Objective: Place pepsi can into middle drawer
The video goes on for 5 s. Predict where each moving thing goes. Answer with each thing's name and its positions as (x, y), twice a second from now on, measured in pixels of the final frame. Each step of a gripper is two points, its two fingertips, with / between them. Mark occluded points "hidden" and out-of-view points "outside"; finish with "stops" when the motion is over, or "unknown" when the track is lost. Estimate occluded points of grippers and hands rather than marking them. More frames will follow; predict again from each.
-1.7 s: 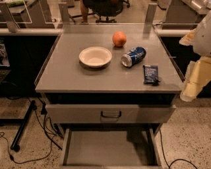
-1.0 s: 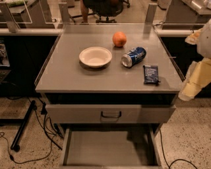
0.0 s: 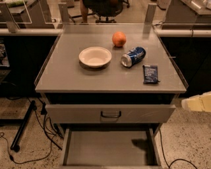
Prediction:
robot gripper with yellow fingers: (183, 104)/(210, 96) (183, 97)/(210, 99) (181, 84)/(210, 94) (178, 67)/(210, 85) (173, 51)/(210, 75) (170, 42)/(210, 68) (163, 38)/(205, 64) (153, 32)/(194, 57) (145, 32)/(183, 57) (142, 33)/(177, 59) (141, 35)/(175, 61)

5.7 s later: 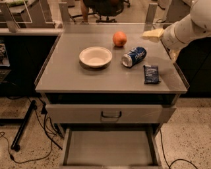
blue Pepsi can: (134, 57) (134, 57) (134, 57) (134, 57) (134, 57) (134, 57) (134, 57) (137, 59) (138, 59) (138, 59) (140, 58)
robot gripper with yellow fingers: (140, 37)/(173, 63) (135, 37)/(168, 62) (129, 38)/(162, 60) (125, 39)/(159, 60) (125, 42)/(160, 62) (125, 44)/(160, 64) (128, 47)/(161, 65) (132, 51)/(152, 62) (133, 52)/(149, 61) (133, 52)/(149, 61) (134, 51)/(151, 58)

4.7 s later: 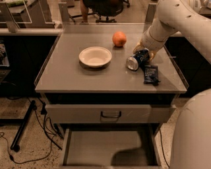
blue Pepsi can: (138, 59) (144, 59) (154, 68) (160, 77) (160, 81) (161, 86) (157, 96) (154, 110) (154, 114) (154, 117) (154, 118)
robot gripper with yellow fingers: (133, 52)/(149, 61) (137, 51)/(154, 59) (145, 56)/(162, 64) (151, 63)/(166, 70) (151, 66)/(166, 74) (152, 70)/(166, 78) (149, 79)/(163, 86) (148, 92)/(160, 101) (150, 97)/(159, 106) (151, 101)/(159, 110) (151, 101)/(159, 111)

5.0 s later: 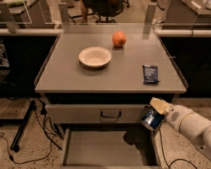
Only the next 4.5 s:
blue Pepsi can: (154, 118) (152, 130) (150, 139) (148, 141) (146, 143) (142, 145) (136, 146) (135, 147) stops
robot gripper with yellow fingers: (151, 101)/(159, 111) (152, 115)/(158, 124) (151, 124)/(157, 133) (150, 128)/(155, 136) (147, 130)/(153, 139) (143, 132)/(149, 141) (137, 134)/(143, 143) (136, 135)/(142, 144) stops

